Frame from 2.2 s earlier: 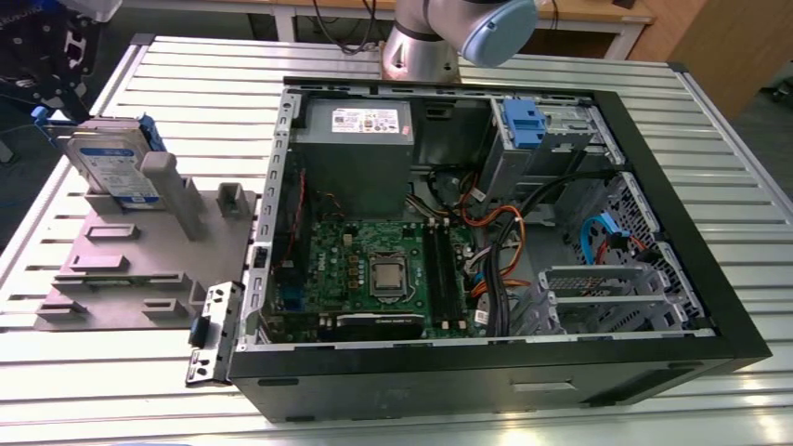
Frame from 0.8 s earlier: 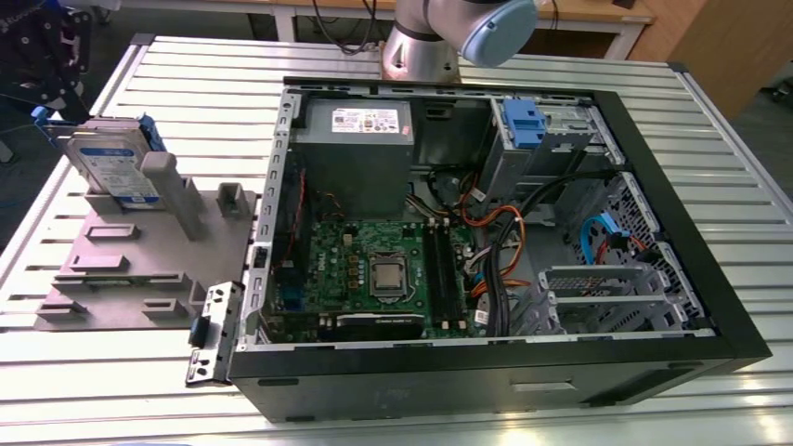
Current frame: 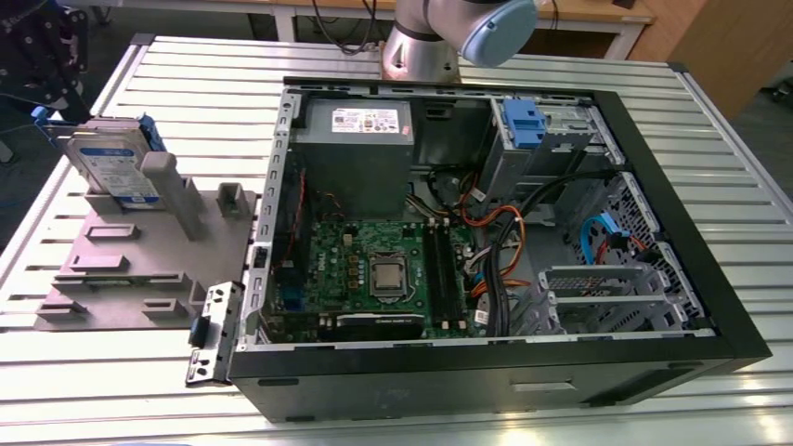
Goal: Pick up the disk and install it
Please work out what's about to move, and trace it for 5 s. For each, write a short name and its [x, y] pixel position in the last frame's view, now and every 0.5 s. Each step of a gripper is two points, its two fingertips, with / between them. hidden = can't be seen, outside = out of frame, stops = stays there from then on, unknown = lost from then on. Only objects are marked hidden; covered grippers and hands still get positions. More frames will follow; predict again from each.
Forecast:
black two-finger gripper: [82, 123]/[87, 119] [83, 122]/[88, 118] [84, 121]/[89, 117] [87, 120]/[92, 116] [92, 120]/[95, 115] [92, 120]/[95, 115] [91, 120]/[96, 115] [91, 121]/[96, 116] [91, 121]/[97, 116] [85, 126]/[99, 111] [79, 132]/[102, 105]

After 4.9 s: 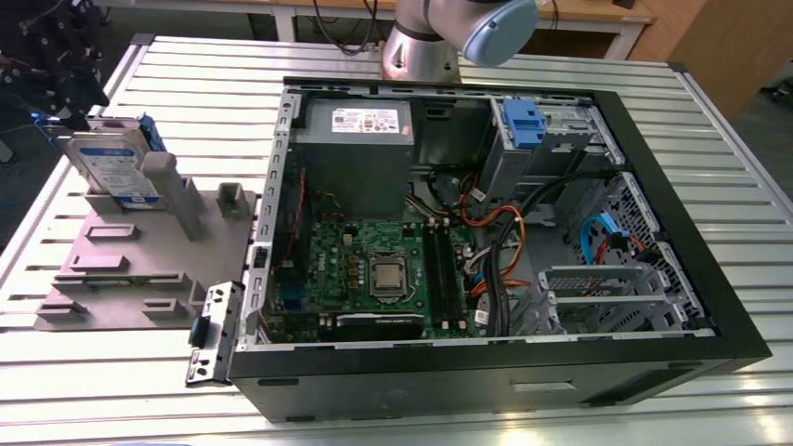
black two-finger gripper: [79, 131]/[102, 105] [78, 134]/[103, 103] [79, 136]/[105, 103] [83, 139]/[106, 105] [87, 142]/[108, 108] [91, 144]/[109, 111] [92, 148]/[111, 115] [94, 151]/[113, 120] stops

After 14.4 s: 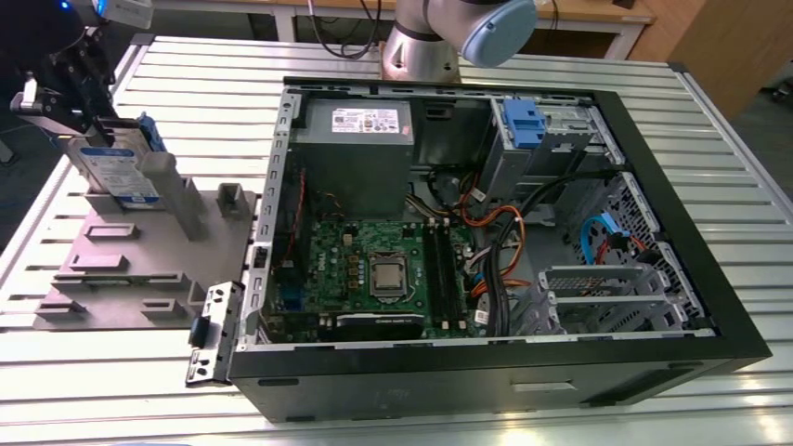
hard disk in blue caddy: [111, 161] [111, 161] [111, 161] [109, 156] [106, 150] [104, 147] [103, 147] [103, 146] [102, 144] [100, 141] [97, 138]
black two-finger gripper: [102, 147]/[113, 130] [102, 147]/[113, 130] [102, 147]/[113, 130] [98, 142]/[110, 125] [95, 136]/[106, 118] [93, 133]/[104, 115] [92, 131]/[103, 114] [92, 130]/[103, 112] [91, 128]/[102, 111] [88, 125]/[100, 108] [85, 122]/[97, 105]

